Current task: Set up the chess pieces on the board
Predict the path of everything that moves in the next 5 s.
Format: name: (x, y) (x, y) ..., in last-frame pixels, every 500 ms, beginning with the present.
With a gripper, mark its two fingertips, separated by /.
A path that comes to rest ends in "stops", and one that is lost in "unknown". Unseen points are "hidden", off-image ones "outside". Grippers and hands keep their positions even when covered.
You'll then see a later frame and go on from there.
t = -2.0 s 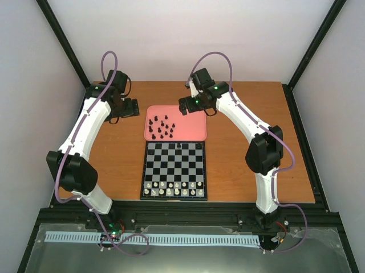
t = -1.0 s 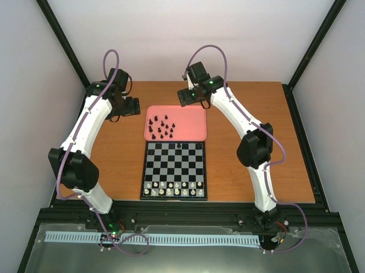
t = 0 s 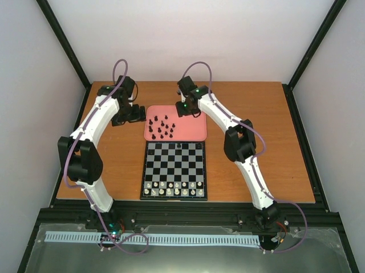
robot's right gripper: (178, 114)/(188, 112) (169, 122)/(178, 120) (170, 125)/(177, 123) (171, 125)/(176, 124) (174, 124)/(175, 124) (182, 117)/(183, 116) (205, 144)/(206, 144) (200, 148)/(202, 148) (199, 150)/(200, 150) stops

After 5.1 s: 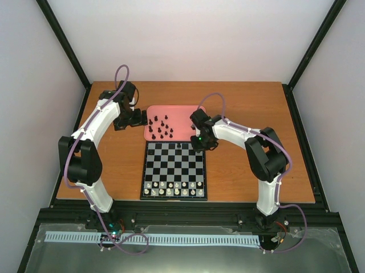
robot's left gripper: (126, 128)/(146, 124) (126, 128)/(146, 124) (126, 128)/(146, 124) (125, 128)/(146, 124) (117, 127)/(138, 121) (114, 128)/(134, 122) (116, 130)/(136, 124) stops
robot's right gripper: (197, 149)/(198, 149) (196, 151)/(199, 150) (195, 149)/(203, 147) (180, 122)/(193, 121) (166, 115)/(176, 114) (168, 124)/(175, 123) (170, 129)/(176, 128) (170, 131)/(175, 130) (172, 130)/(173, 129) (177, 122)/(177, 122) (188, 149)/(189, 149)

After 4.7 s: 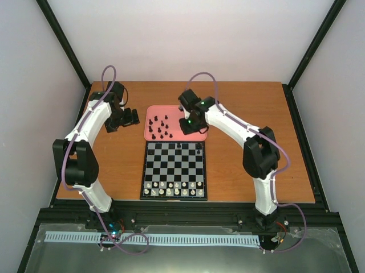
robot's right gripper: (187, 131)/(188, 131) (188, 152)/(189, 152) (191, 151)/(192, 151) (192, 153)/(193, 152) (190, 152)/(192, 152) (189, 152)/(193, 151) (187, 143)/(192, 142) (185, 147)/(187, 146) (186, 150)/(188, 150) (189, 152)/(191, 151) (184, 149)/(189, 147)

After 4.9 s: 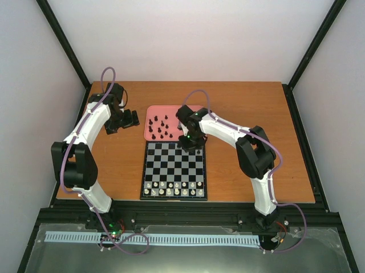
black pawn: (171, 135) (171, 135) (171, 135) (171, 135) (172, 134) (172, 130) hidden hidden hidden hidden (185, 152)
robot's right gripper: (186, 151)/(189, 150) (167, 125)/(177, 122) (169, 131)/(176, 129) (169, 135)/(175, 134) (171, 135)/(173, 134) (172, 128)/(173, 127) (182, 134)/(183, 133) (183, 149)/(184, 148) stops

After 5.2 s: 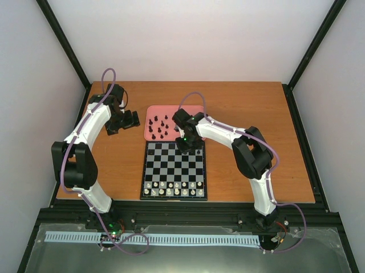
robot's right gripper: (184, 151)/(185, 151) (183, 151)/(185, 151) (181, 150)/(186, 149) (174, 133)/(182, 131) (167, 125)/(174, 124) (162, 129)/(168, 128) (162, 132)/(166, 131) (164, 132)/(167, 131) (166, 132)/(167, 132) (167, 124)/(168, 124) (175, 144)/(175, 143)

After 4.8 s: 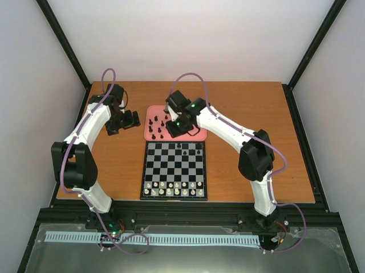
robot's right gripper: (172, 134)/(173, 133) (176, 152)/(177, 152) (176, 150)/(177, 149) (176, 150)/(177, 150) (177, 152)/(178, 151) (177, 152)/(179, 151) (177, 153)/(180, 152) (175, 153)/(181, 151) (177, 154)/(178, 154) stops

